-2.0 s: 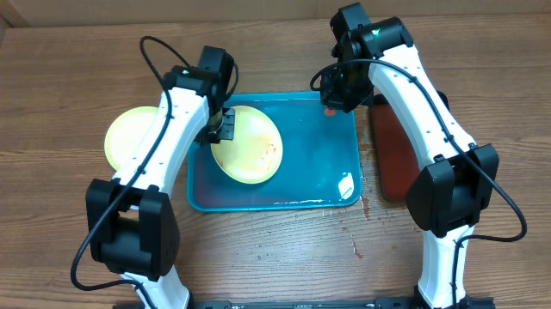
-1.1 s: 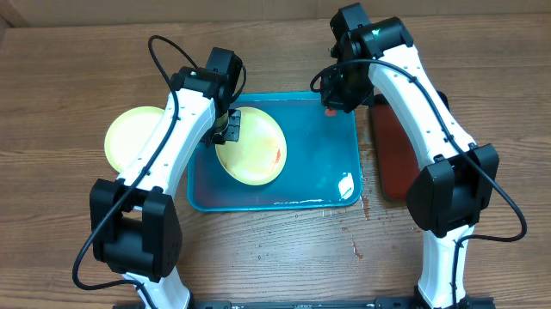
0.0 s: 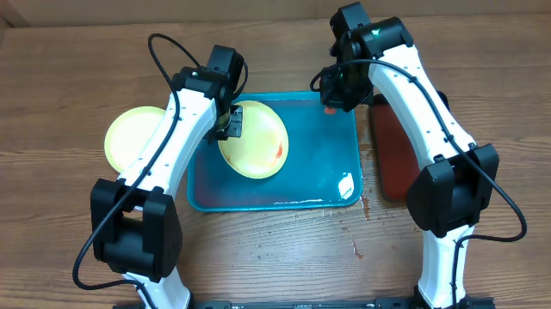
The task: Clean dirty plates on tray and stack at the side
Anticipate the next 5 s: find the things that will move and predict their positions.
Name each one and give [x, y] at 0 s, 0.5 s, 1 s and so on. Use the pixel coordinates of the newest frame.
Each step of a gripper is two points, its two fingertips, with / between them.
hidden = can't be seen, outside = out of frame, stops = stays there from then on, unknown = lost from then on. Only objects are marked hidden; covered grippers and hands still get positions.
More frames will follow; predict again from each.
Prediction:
yellow plate: [252, 139] [243, 142] [244, 111] [239, 99] [238, 92] [243, 89] [244, 93] [247, 89] [246, 98] [263, 122] [200, 116]
red and green sponge: [331, 103] [330, 102] [330, 101] [347, 97] [389, 96] [428, 118] [418, 144] stops
robot's left gripper: [218, 132]/[219, 132] [210, 130]/[210, 130] [216, 106]/[216, 106] [219, 89]/[219, 89] [221, 88]/[221, 88] [224, 86]/[224, 86] [226, 89]/[226, 89] [229, 87]/[229, 87] [233, 95]/[233, 95] [244, 118]/[244, 118] [161, 116]/[162, 116]
robot's right gripper: [332, 107]/[332, 107] [332, 106]/[332, 106] [331, 105]/[332, 105] [333, 105]/[333, 105] [398, 101]/[399, 101] [429, 129]/[429, 129] [409, 143]/[433, 144] [393, 73]/[437, 81] [400, 68]/[442, 80] stops

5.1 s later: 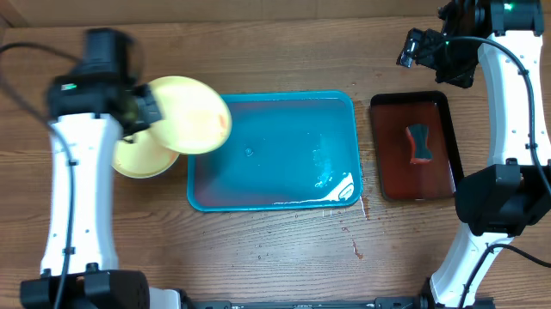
yellow plate: [188, 115] [121, 125] [127, 120] [131, 125] [127, 130] [134, 138] [143, 141] stops
robot's left gripper: [141, 119]/[141, 119] [80, 141]/[80, 141] [83, 136]/[83, 136] [88, 140]/[88, 140] [87, 147]/[88, 147] [101, 158]/[101, 158] [109, 155]/[127, 141] [103, 110]/[144, 95] [102, 105]/[145, 91] stops
robot's right gripper: [397, 68]/[439, 81] [397, 68]/[439, 81] [397, 69]/[439, 82] [397, 66]/[438, 79] [396, 66]/[436, 79] [396, 66]/[436, 79] [394, 66]/[435, 79] [410, 67]/[456, 80] [442, 81]/[499, 95] [445, 68]/[503, 81] [429, 65]/[487, 68]

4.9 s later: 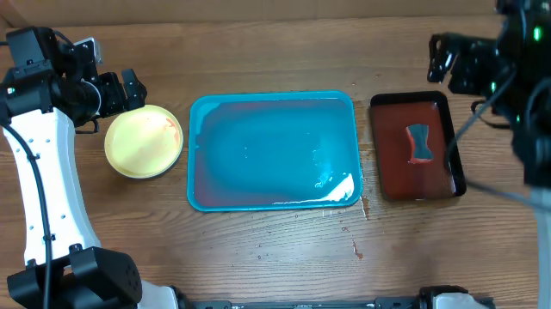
robot's left gripper: [102, 105]/[145, 91] [103, 105]/[145, 91] [103, 105]/[145, 91] [103, 105]/[145, 91] [103, 105]/[145, 91] [103, 105]/[145, 91] [86, 98]/[135, 85] [111, 122]/[165, 118] [123, 140]/[179, 145] [132, 171]/[184, 170] [136, 179]/[185, 177]
robot's right gripper: [430, 48]/[489, 52] [419, 142]/[471, 144] [408, 167]/[456, 168] [406, 173]/[452, 174] stops

